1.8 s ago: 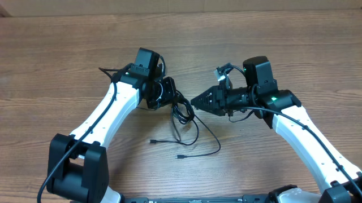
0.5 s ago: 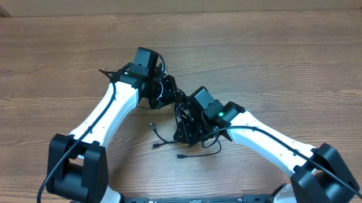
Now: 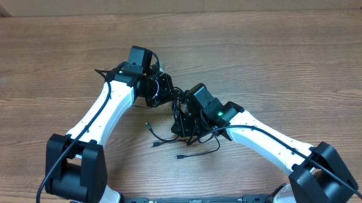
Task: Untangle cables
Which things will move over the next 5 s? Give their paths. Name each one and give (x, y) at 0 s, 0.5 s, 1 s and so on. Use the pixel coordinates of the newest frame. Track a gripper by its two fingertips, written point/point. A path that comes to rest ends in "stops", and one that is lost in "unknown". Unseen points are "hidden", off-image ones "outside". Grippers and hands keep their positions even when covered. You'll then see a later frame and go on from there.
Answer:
tangled black cable bundle: (180, 118) (179, 118) (178, 119) (177, 119) (174, 118) (171, 117) (169, 115) stops
robot's left gripper: (178, 96)/(178, 96) (178, 99)/(178, 99) (178, 100)/(178, 100) (177, 100)/(178, 100) (177, 99)/(177, 99) (162, 93)/(162, 93) (163, 93)/(163, 93) stops
robot's right gripper: (174, 130)/(180, 130) (177, 131)/(177, 131) (197, 112)/(197, 112) (192, 131)/(200, 132) (188, 141)/(196, 141) (188, 141)/(199, 141) (188, 138)/(196, 138) (187, 140)/(190, 141) (192, 143)/(192, 143) (187, 140)/(196, 140) (186, 142)/(194, 144)

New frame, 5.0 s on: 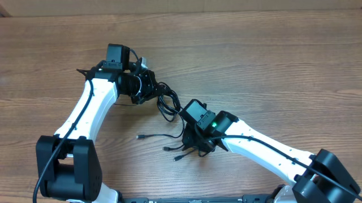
tangled black cable bundle: (169, 114) (171, 112) (173, 110) (173, 112) (182, 114) stops
robot's left gripper: (164, 91)/(164, 91) (168, 87)/(168, 87) (169, 86)/(169, 86) (169, 90)/(169, 90) (181, 98)/(181, 98) stops
robot's right gripper: (186, 142)/(194, 144) (183, 141)/(190, 144) (187, 141)/(187, 141) (191, 144)/(191, 144) (203, 116)/(203, 116) (208, 95)/(208, 95) (190, 109)/(190, 109) (178, 115)/(178, 115) (185, 112)/(190, 114) (190, 119)/(194, 120) (187, 115)/(190, 117)

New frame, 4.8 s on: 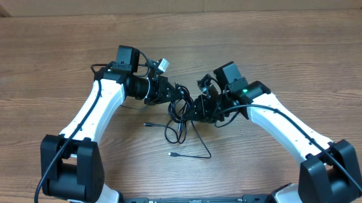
tangled black cable bundle: (180, 115) (180, 115) (179, 115) (180, 114) (180, 113) (181, 114) (186, 114) (189, 117) (191, 119) (190, 119) (188, 120)
robot's left gripper: (181, 96)/(182, 96) (181, 96)/(182, 96) (181, 96)/(182, 96) (181, 96)/(182, 96) (181, 96)/(181, 96) (181, 97)/(181, 97) (187, 98)/(187, 98) (187, 89)/(188, 90) (176, 88)/(186, 89) (192, 110)/(201, 112) (200, 125)/(205, 126)
robot's right gripper: (186, 117)/(190, 118) (185, 113)/(188, 114) (184, 111)/(187, 113) (179, 107)/(179, 107) (183, 99)/(187, 101) (197, 104)/(200, 105) (202, 103)/(214, 106) (203, 103)/(215, 107) (206, 104)/(218, 108) (222, 109)/(236, 114) (225, 106)/(239, 111)

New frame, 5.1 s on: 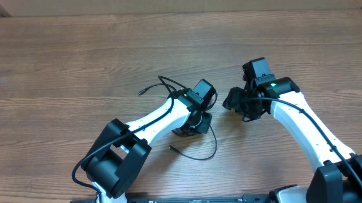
tangled black cable bundle: (188, 120) (185, 116) (184, 114) (186, 114) (192, 112) (195, 113) (193, 113) (191, 113) stops
robot's left gripper: (199, 127)/(201, 128) (166, 108)/(180, 120) (169, 94)/(190, 104) (180, 103)/(186, 105) (200, 99)/(201, 100) (197, 85)/(209, 94) (194, 94)/(203, 99) (199, 95)/(200, 95) (190, 93)/(190, 94) (195, 97)/(195, 98) (190, 94)/(197, 101)
robot's right gripper: (225, 105)/(239, 111) (242, 96)/(255, 104) (241, 86)/(263, 100) (247, 86)/(271, 100) (247, 86)/(271, 100) (238, 90)/(260, 105) (238, 93)/(259, 108) (236, 100)/(254, 110) (228, 102)/(228, 102) (205, 105)/(209, 106) (204, 105)/(224, 108)

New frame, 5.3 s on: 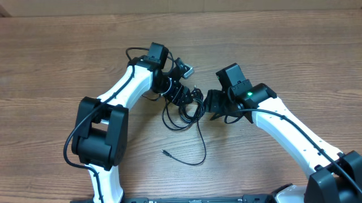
robot's left gripper: (182, 94)/(192, 101) (176, 95)/(194, 107) (173, 94)/(191, 107) stops

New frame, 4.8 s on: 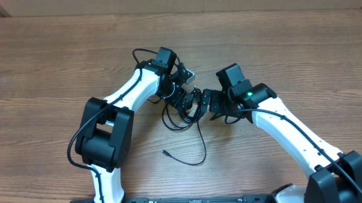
tangled black cable bundle: (188, 114) (188, 114) (188, 114) (191, 117) (192, 117) (194, 117) (196, 116) (197, 116) (197, 114) (197, 113) (198, 111)
robot's left gripper: (173, 94)/(191, 107) (173, 94)/(191, 107) (173, 94)/(192, 105) (188, 106)/(189, 106) (189, 107)/(189, 107) (196, 101)/(196, 101) (197, 105)/(197, 105) (199, 105)/(199, 105) (200, 100)/(200, 100) (195, 99)/(195, 99) (199, 95)/(199, 95)
robot's right gripper: (202, 104)/(227, 108) (202, 104)/(227, 108) (202, 104)/(227, 108) (202, 104)/(227, 108) (210, 106)/(218, 108) (210, 110)/(214, 111) (210, 109)/(214, 109) (212, 112)/(217, 112) (211, 121)/(211, 121) (208, 122)/(208, 122) (215, 136)/(220, 138)

